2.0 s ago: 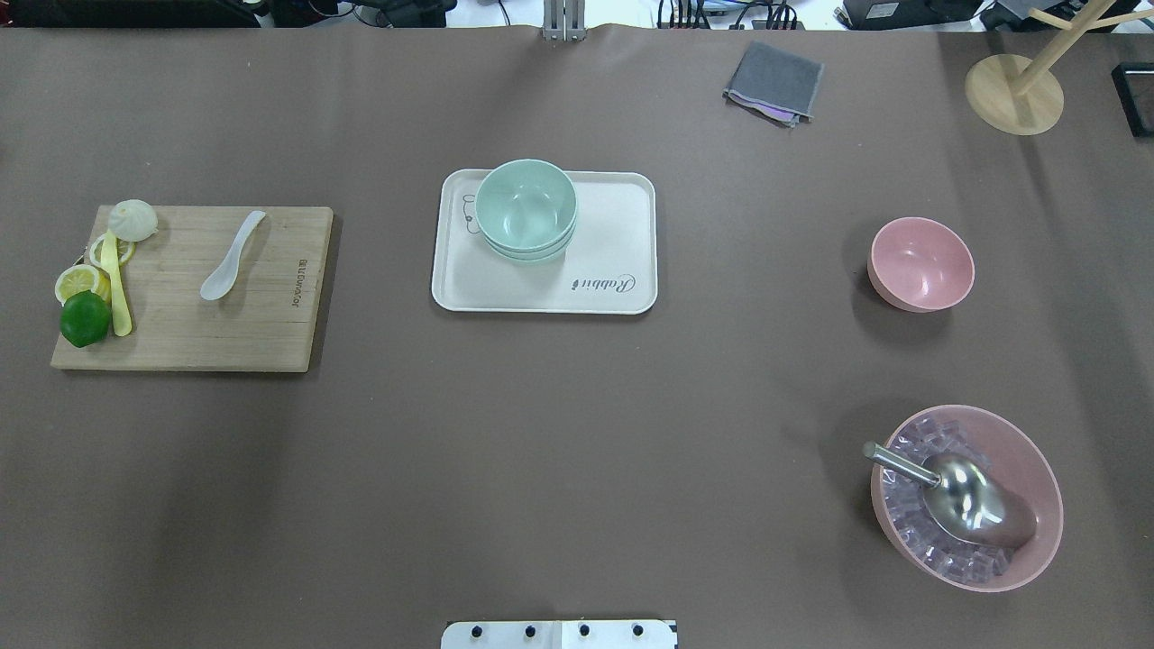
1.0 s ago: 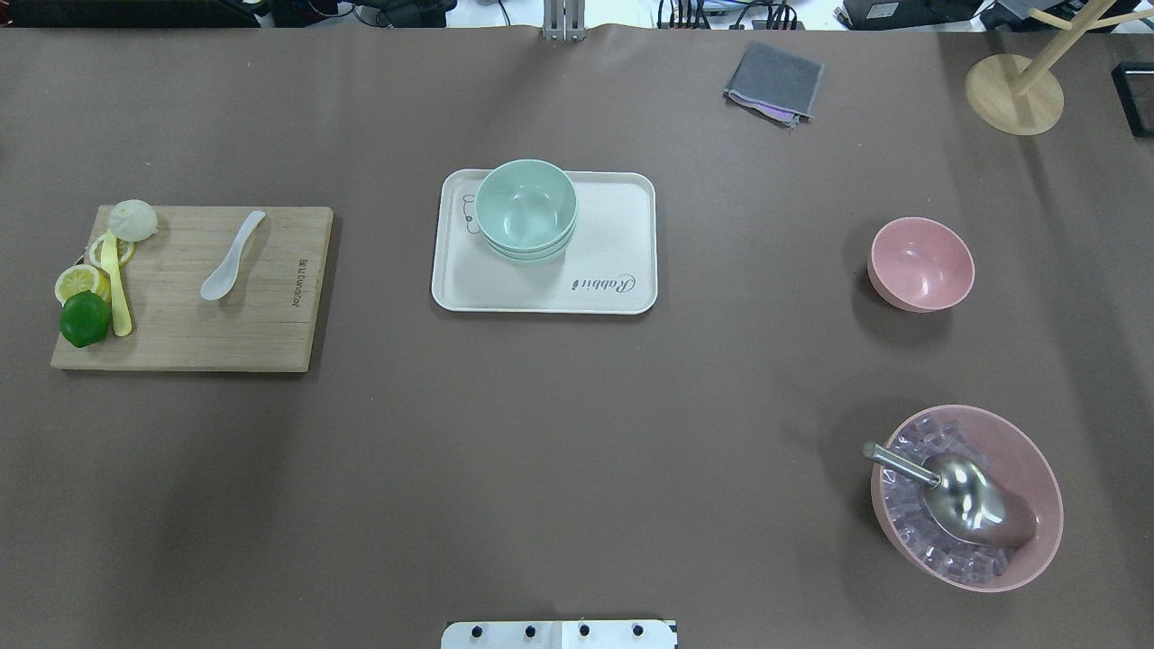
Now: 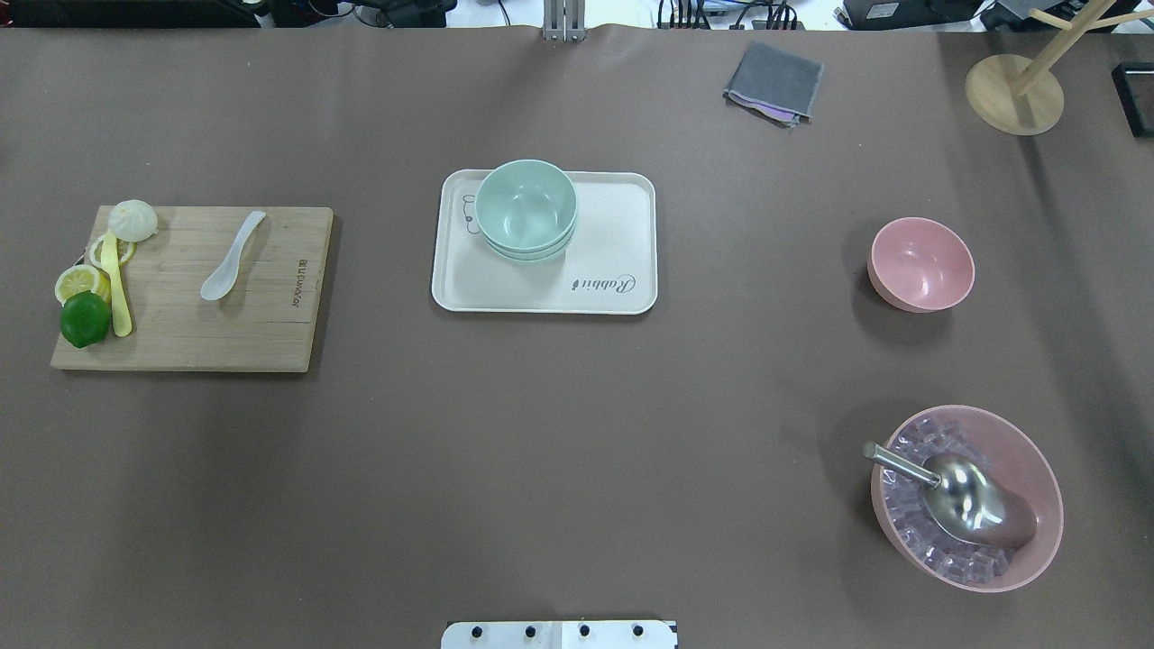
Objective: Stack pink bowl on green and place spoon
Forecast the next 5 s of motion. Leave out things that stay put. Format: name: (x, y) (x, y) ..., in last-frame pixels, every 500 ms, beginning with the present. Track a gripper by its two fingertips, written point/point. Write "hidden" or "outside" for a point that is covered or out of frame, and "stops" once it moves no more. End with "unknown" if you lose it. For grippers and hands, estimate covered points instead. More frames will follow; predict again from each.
small pink bowl: (921, 263) (921, 263) (921, 263) (922, 263) (926, 265) (927, 273) (881, 236) (765, 209) (631, 185) (528, 173) (519, 193)
robot's right gripper: outside (1103, 248)/outside (1005, 256)/(1065, 242) (951, 261)/(1008, 255) (958, 271)/(986, 268) (967, 269)/(970, 269) (933, 241)/(936, 241) (787, 191)/(790, 192) (655, 182)/(658, 183) (572, 189)/(575, 190) (565, 207)/(568, 208)

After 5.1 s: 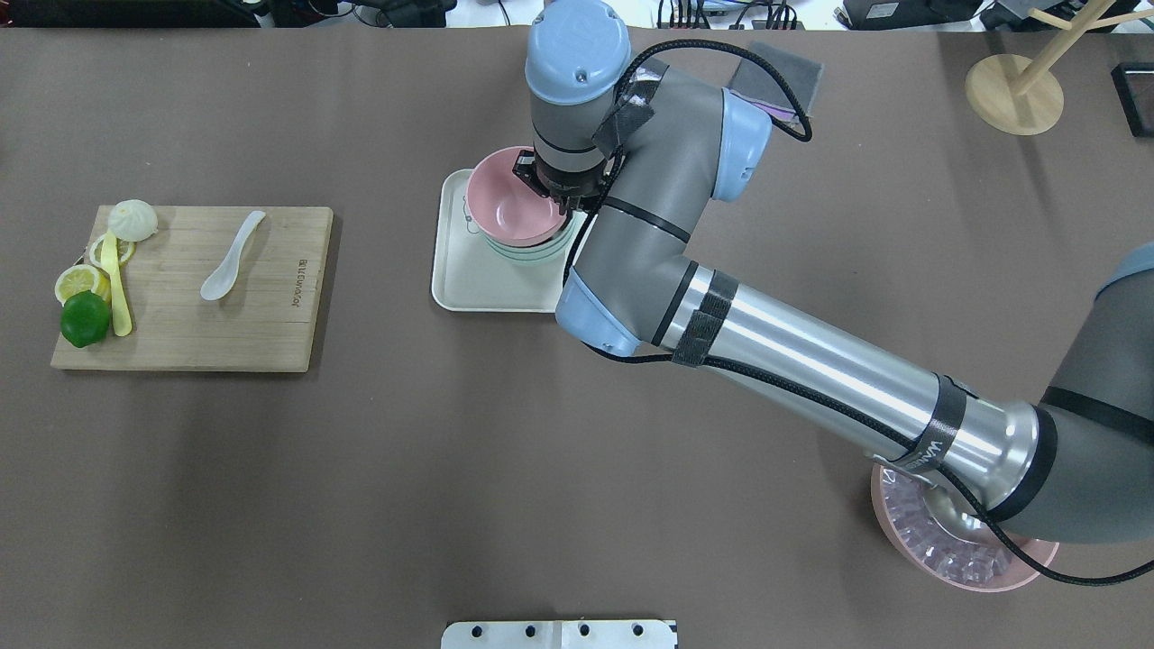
robot's left gripper: outside outside outside outside outside outside outside (67, 168)/(132, 173) (176, 194)/(237, 202) (214, 217)/(269, 228) (231, 226)/(268, 234)
robot's right gripper: (565, 209)/(568, 211) (567, 217)/(570, 218) (570, 215)/(573, 216) (572, 214)/(574, 215) (568, 217)/(573, 218) (556, 198)/(603, 210) (628, 167)/(696, 176) (769, 139)/(838, 136) (933, 146)/(1002, 139) (1079, 201)/(1150, 189) outside

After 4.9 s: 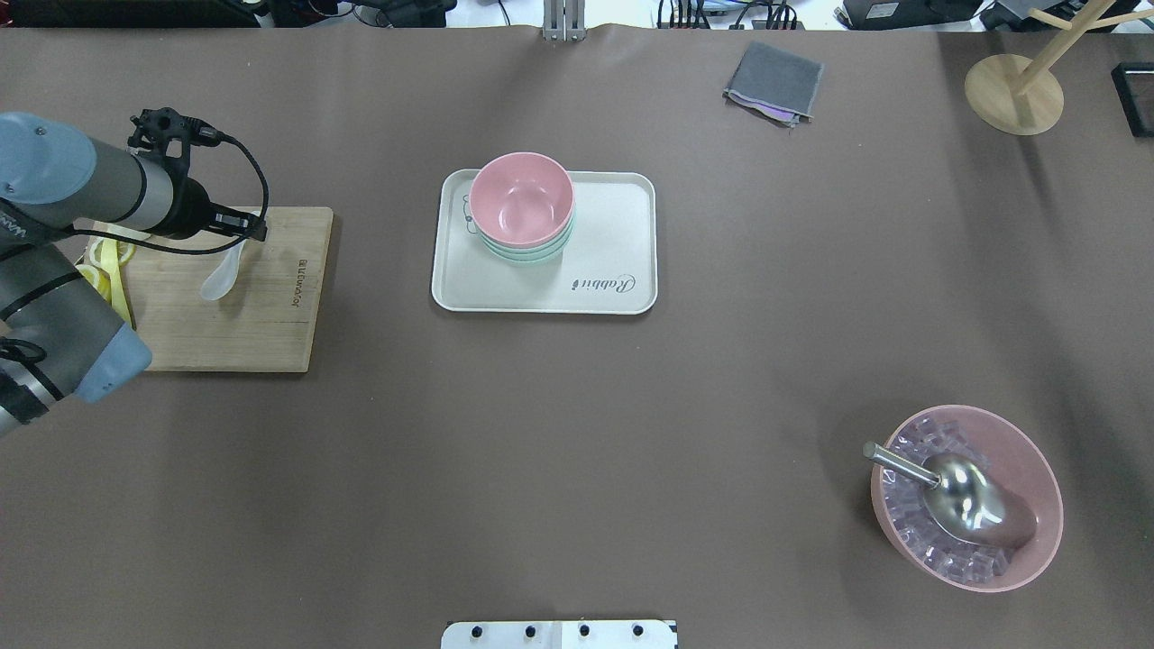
white ceramic spoon: (229, 258) (229, 258) (229, 258) (233, 256) (263, 240) (350, 203) (481, 197) (536, 204) (530, 191) (525, 177) (521, 182)
robot's left gripper: (229, 225)/(270, 234) (239, 230)/(259, 235) (238, 233)/(257, 237) (243, 233)/(257, 236) (264, 219)/(275, 221) (347, 170)/(358, 168) (495, 176)/(506, 173) (531, 173)/(543, 170) (519, 139)/(531, 136) (510, 143)/(521, 140) (513, 156)/(526, 153)

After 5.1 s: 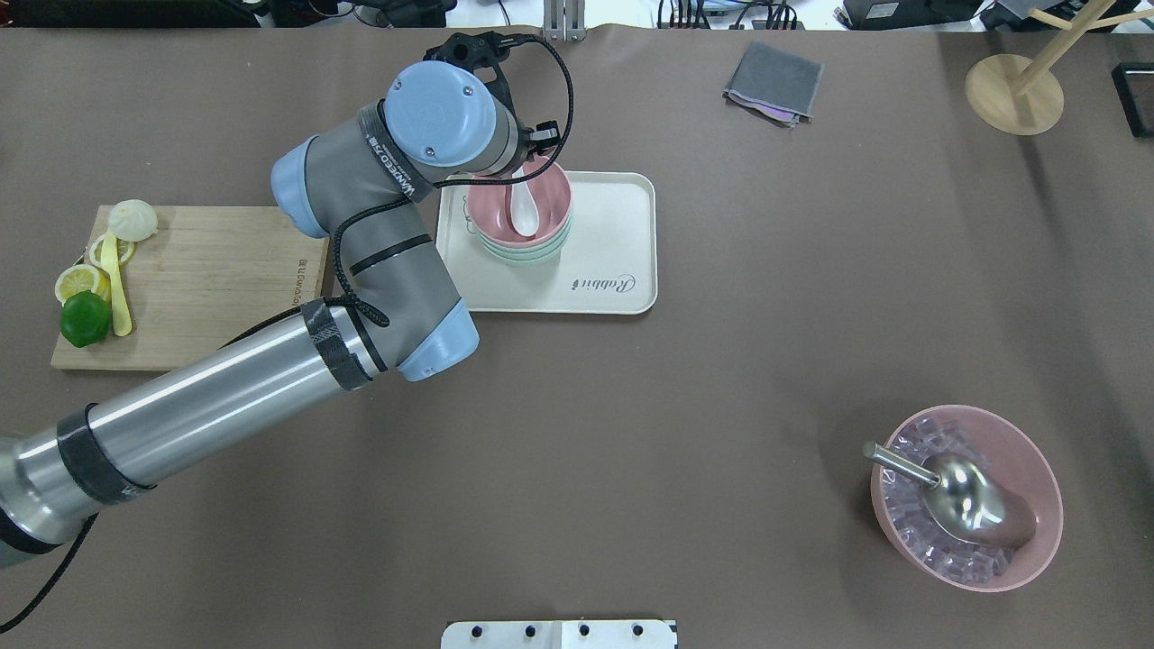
robot's left gripper: (512, 157)/(529, 153) (488, 156)/(549, 144) (367, 126)/(435, 133) (120, 100)/(186, 120) outside outside outside outside stops

